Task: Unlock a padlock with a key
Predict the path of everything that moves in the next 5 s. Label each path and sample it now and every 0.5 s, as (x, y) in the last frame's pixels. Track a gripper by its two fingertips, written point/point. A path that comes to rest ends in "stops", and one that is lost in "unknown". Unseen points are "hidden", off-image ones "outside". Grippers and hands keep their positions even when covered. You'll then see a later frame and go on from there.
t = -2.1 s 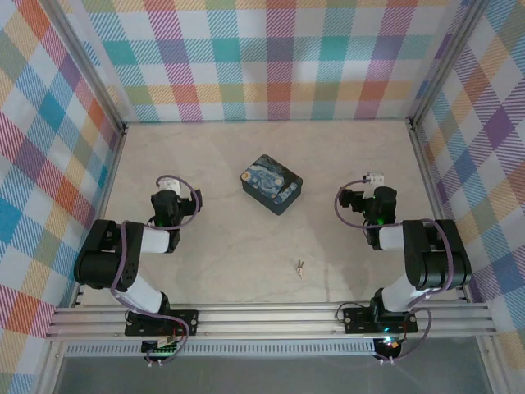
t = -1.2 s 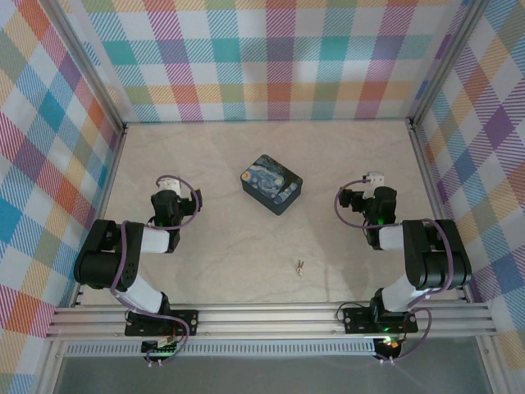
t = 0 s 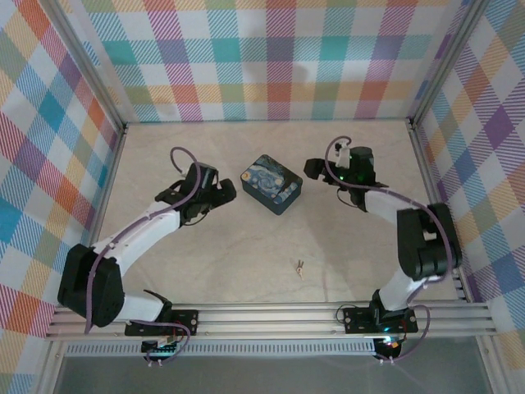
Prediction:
blue Starry Night tin box: (272, 185) (271, 186) (268, 193) (266, 200) stops
small silver keys on a ring: (299, 268) (299, 268) (299, 268) (299, 268) (299, 268) hidden hidden (297, 264) (294, 263) (289, 261) (284, 259)
robot's left gripper: (203, 198)/(230, 188) (241, 202)/(264, 194) (252, 185)/(274, 176) (252, 178)/(275, 174) (215, 194)/(240, 190) (207, 239)/(232, 234) (217, 238)/(243, 234) (230, 241)/(254, 240) (262, 244)/(278, 240) (275, 241)/(285, 238) (279, 245)/(286, 244)
robot's right gripper: (307, 163)/(326, 167) (280, 169)/(295, 171) (271, 201)/(286, 201) (253, 221)/(271, 216) (292, 243)/(309, 241) (298, 265)/(308, 265) (296, 269)/(304, 269) (300, 268)/(301, 268) (292, 254)/(293, 254) (288, 258)/(288, 258) (285, 256)/(285, 256)

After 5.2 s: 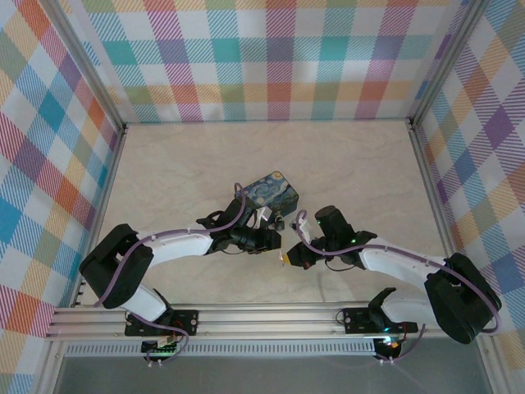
small silver keys on a ring: (282, 259) (282, 258) (282, 259) (281, 245) (278, 227) (277, 221) (275, 217) stops
robot's left gripper: (281, 246)/(286, 245) (284, 245)/(285, 245) (283, 244)/(283, 243) (286, 234)/(286, 234) (279, 212)/(279, 212) (276, 208)/(276, 208) (272, 205)/(272, 205) stops
robot's right gripper: (285, 256)/(285, 256) (285, 254)/(285, 254) (283, 253)/(294, 246) (279, 240)/(286, 235) (280, 226)/(284, 224) (281, 214)/(283, 214) (279, 214)/(281, 215) (278, 213)/(279, 213) (278, 212)/(279, 212) stops

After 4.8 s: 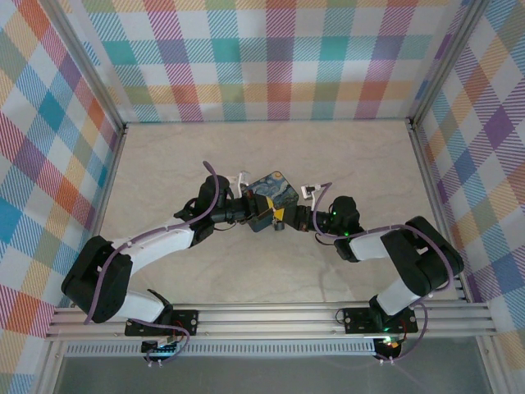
small silver keys on a ring: (274, 216) (275, 218) (277, 225) (278, 231) (277, 232) (275, 229) (273, 225) (271, 221) (271, 227) (271, 233) hidden
robot's left gripper: (274, 202)/(274, 202) (270, 208)/(275, 206) (271, 213)/(277, 213) (276, 217)/(278, 217) (277, 217)/(277, 217) (273, 215)/(273, 215) (271, 206)/(271, 206) (270, 203)/(270, 203) (270, 203)/(270, 203) (253, 229)/(263, 228) (267, 232)/(277, 233)
robot's right gripper: (275, 211)/(276, 211) (277, 214)/(277, 214) (279, 223)/(279, 223) (278, 228)/(278, 228) (277, 228)/(277, 228) (274, 222)/(277, 222) (275, 220)/(278, 220) (272, 218)/(275, 219) (270, 219)/(272, 219) (286, 216)/(290, 218) (293, 222)/(298, 224)

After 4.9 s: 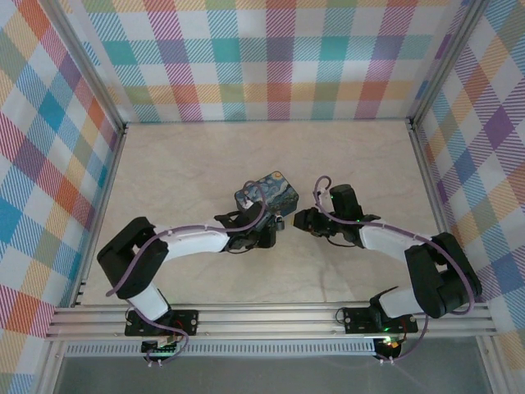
robot's left gripper: (265, 235)/(275, 237) (270, 231)/(279, 233) (269, 234)/(279, 236) (270, 235)/(274, 236) (274, 244)/(276, 245) (271, 247)/(276, 250) (272, 247)/(272, 247) (269, 244)/(269, 244) (250, 241)/(255, 242) (242, 238)/(247, 237) (240, 235)/(245, 235)
robot's right gripper: (292, 220)/(297, 222) (298, 222)/(303, 224) (299, 223)/(304, 225) (299, 224)/(304, 226) (300, 226)/(305, 228) (300, 227)/(305, 229) (299, 229)/(304, 231) (292, 230)/(296, 232) (278, 243)/(285, 243) (267, 247)/(275, 245) (270, 244)/(271, 243)

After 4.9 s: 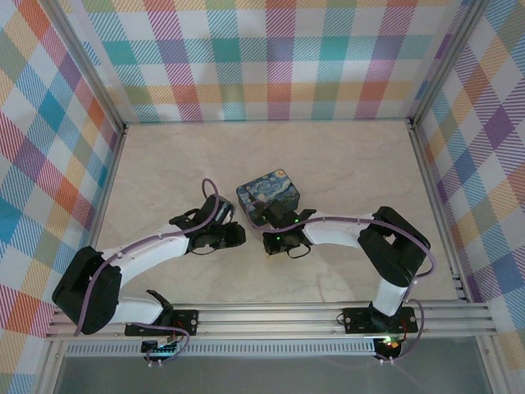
small silver keys on a ring: hidden (267, 247) (265, 246) (266, 244) (276, 237) (287, 230) stops
robot's left gripper: (240, 236)/(245, 235) (246, 251)/(250, 250) (259, 250)/(263, 248) (267, 244)/(267, 244) (272, 239)/(272, 239) (286, 227)/(287, 227) (287, 229)/(287, 229) (287, 229)/(287, 229) (287, 230)/(287, 230) (287, 229)/(287, 229) (278, 220)/(286, 222)
robot's right gripper: (269, 245)/(272, 244) (270, 242)/(271, 242) (267, 239)/(267, 239) (266, 238)/(266, 238) (281, 242)/(292, 243) (287, 227)/(295, 227) (289, 226)/(293, 224) stops

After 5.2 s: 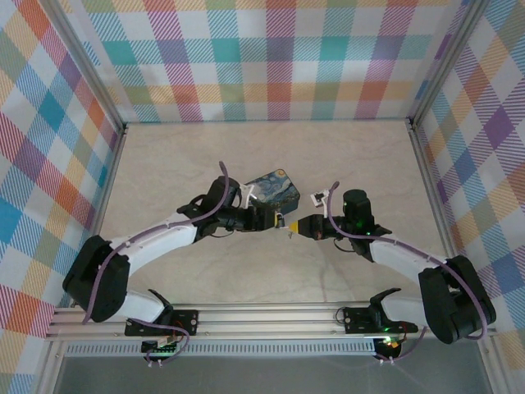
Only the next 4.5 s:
robot's left gripper: (267, 220)/(278, 220) (260, 227)/(271, 225) (269, 222)/(273, 228) (278, 232)/(279, 239) (283, 223)/(284, 232) (284, 223)/(284, 230) (284, 226)/(284, 228) (284, 224)/(285, 230) (286, 228)/(286, 228) (284, 229)/(284, 229)

